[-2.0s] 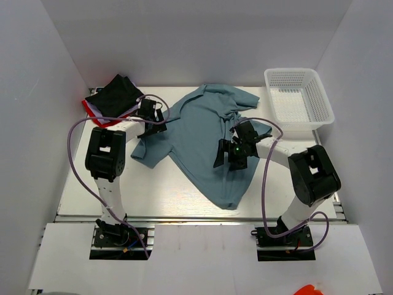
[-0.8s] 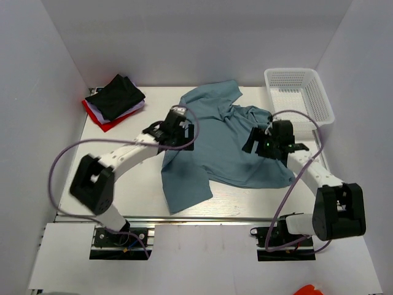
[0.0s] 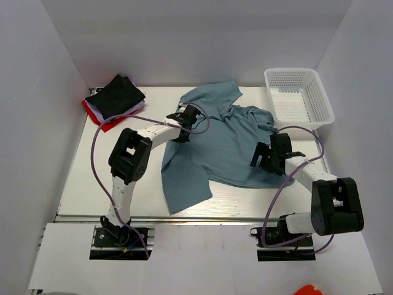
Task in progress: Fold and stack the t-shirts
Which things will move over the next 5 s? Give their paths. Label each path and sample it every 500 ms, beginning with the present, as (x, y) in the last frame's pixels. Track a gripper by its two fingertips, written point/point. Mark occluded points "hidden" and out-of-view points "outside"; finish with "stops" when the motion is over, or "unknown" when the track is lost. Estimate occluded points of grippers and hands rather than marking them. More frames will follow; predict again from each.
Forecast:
blue-gray t-shirt: (221, 144) (210, 144) (210, 144) (210, 144) (210, 144) (207, 142) (205, 136) stops
robot's left gripper: (176, 140)/(176, 140) (145, 145)/(147, 145) (140, 138)/(158, 134) (163, 112)/(179, 110) (166, 106)/(181, 103) (158, 107)/(173, 103) (156, 104)/(171, 101) (153, 98)/(168, 95) (170, 140)/(185, 140) (161, 187)/(176, 187) (165, 204)/(180, 203)
robot's right gripper: (252, 165)/(269, 170) (253, 163)/(270, 170) (253, 157)/(269, 163) (239, 115)/(256, 117) (243, 109)/(252, 110) (251, 103)/(251, 103) (256, 84)/(261, 83) (240, 87)/(258, 84) (254, 144)/(272, 150) (273, 161)/(287, 169) (277, 164)/(287, 171)

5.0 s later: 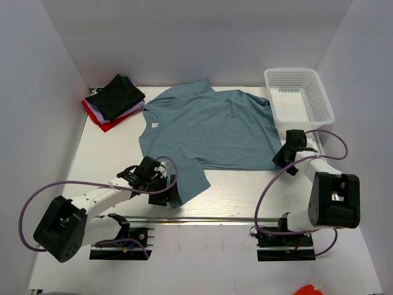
blue-gray t-shirt: (205, 134) (205, 134) (205, 134) (206, 133) (213, 118) (197, 108) (187, 127) (178, 144) (192, 151) (199, 153) (198, 154)
robot's left gripper: (167, 204)/(181, 203) (174, 204)/(174, 204) (171, 201)/(171, 201) (167, 198)/(167, 198) (160, 128)/(160, 128) (108, 62)/(108, 62) (35, 37)/(35, 37) outside (149, 72)/(149, 72) (146, 86)/(146, 86) (141, 102)/(141, 102)
robot's right gripper: (277, 163)/(287, 171) (277, 158)/(286, 166) (276, 156)/(286, 164) (281, 162)/(281, 162) (286, 133)/(286, 133) (316, 86)/(316, 86) (350, 78)/(350, 78) (344, 96)/(344, 96) (272, 123)/(272, 123) (264, 108)/(264, 108) (267, 105)/(267, 105)

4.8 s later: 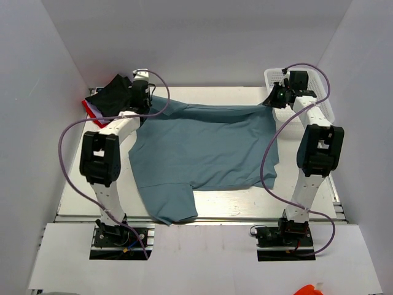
blue-gray t-shirt: (198, 152) (200, 158) (200, 162) (201, 162) (201, 162) (189, 158) (180, 155) (178, 154) stops
robot's left gripper: (141, 98)/(141, 98) (145, 121)/(145, 121) (149, 144)/(149, 144) (145, 162)/(162, 158) (154, 129)/(170, 125) (143, 129)/(159, 123) (130, 128)/(146, 125) (128, 128)/(144, 126) (129, 125)/(146, 126) (135, 123)/(151, 123) (139, 142)/(156, 139)
robot's right gripper: (265, 104)/(265, 104) (269, 108)/(269, 108) (272, 110)/(272, 110) (276, 115)/(288, 118) (269, 112)/(282, 115) (237, 126)/(249, 126) (222, 109)/(233, 109) (224, 112)/(234, 114) (238, 108)/(246, 114) (232, 102)/(247, 104) (230, 144)/(246, 146)

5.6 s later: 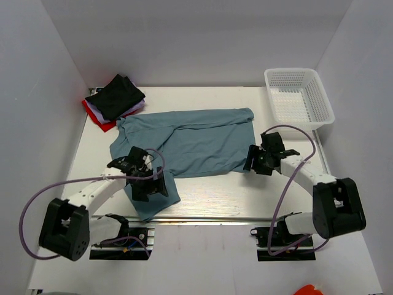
blue-gray t-shirt: (176, 153) (176, 153) (175, 151) (186, 156) (189, 158) (188, 159) (191, 151) (196, 145) (187, 154) (187, 160) (191, 167)
robot's left gripper: (149, 200)/(167, 195) (145, 204)/(164, 204) (152, 222)/(155, 222) (154, 212)/(154, 212) (147, 215)/(159, 216) (155, 220)/(155, 220) (166, 183)/(166, 183) (150, 156)/(150, 156) (127, 146)/(127, 146) (131, 146)/(131, 146) (148, 172)/(148, 172)
robot's right gripper: (244, 169)/(256, 172) (244, 168)/(247, 169) (249, 155)/(249, 155) (267, 163)/(279, 168) (257, 172)/(268, 175) (256, 178)/(266, 181) (261, 177)/(261, 177) (266, 153)/(266, 153) (279, 151)/(279, 151) (280, 138)/(280, 138) (280, 164)/(280, 164)

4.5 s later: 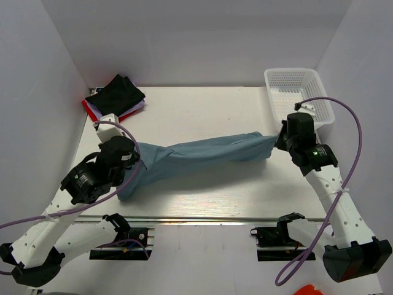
blue-gray t-shirt: (187, 160) (192, 168) (193, 171) (191, 151) (187, 117) (189, 108) (199, 133) (202, 168) (195, 161) (192, 156) (197, 165)
robot's left gripper: (131, 146)/(131, 146) (148, 173)/(148, 173) (148, 176)/(148, 176) (144, 134)/(144, 134) (123, 72)/(123, 72) (60, 37)/(60, 37) (27, 48)/(27, 48) (154, 66)/(154, 66) (147, 98)/(147, 98) (147, 103)/(147, 103) (146, 128)/(146, 128)
robot's right gripper: (280, 138)/(280, 138) (280, 164)/(280, 164) (277, 171)/(277, 171) (270, 136)/(270, 136) (281, 74)/(281, 74) (328, 43)/(328, 43) outside (279, 84)/(279, 84) (251, 111)/(251, 111) (255, 102)/(255, 102) (262, 99)/(262, 99)

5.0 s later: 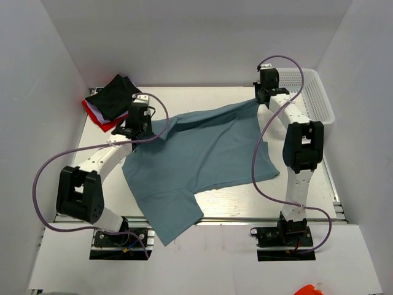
blue-gray t-shirt: (196, 165) (197, 168) (198, 170) (198, 170) (193, 159) (191, 153) stops
robot's left gripper: (146, 128)/(146, 128) (153, 160)/(153, 160) (147, 177)/(164, 174) (147, 159)/(165, 154) (151, 143)/(167, 137) (154, 130)/(170, 128) (139, 143)/(157, 138) (138, 209)/(155, 199) (141, 210)/(151, 202) (145, 206)/(145, 206) (145, 198)/(145, 198)
robot's right gripper: (262, 99)/(262, 99) (265, 110)/(265, 110) (261, 125)/(271, 124) (236, 117)/(252, 116) (240, 121)/(254, 125) (240, 120)/(254, 122) (234, 124)/(250, 123) (243, 137)/(259, 141) (245, 141)/(261, 145) (246, 145)/(263, 150) (253, 163)/(271, 168)

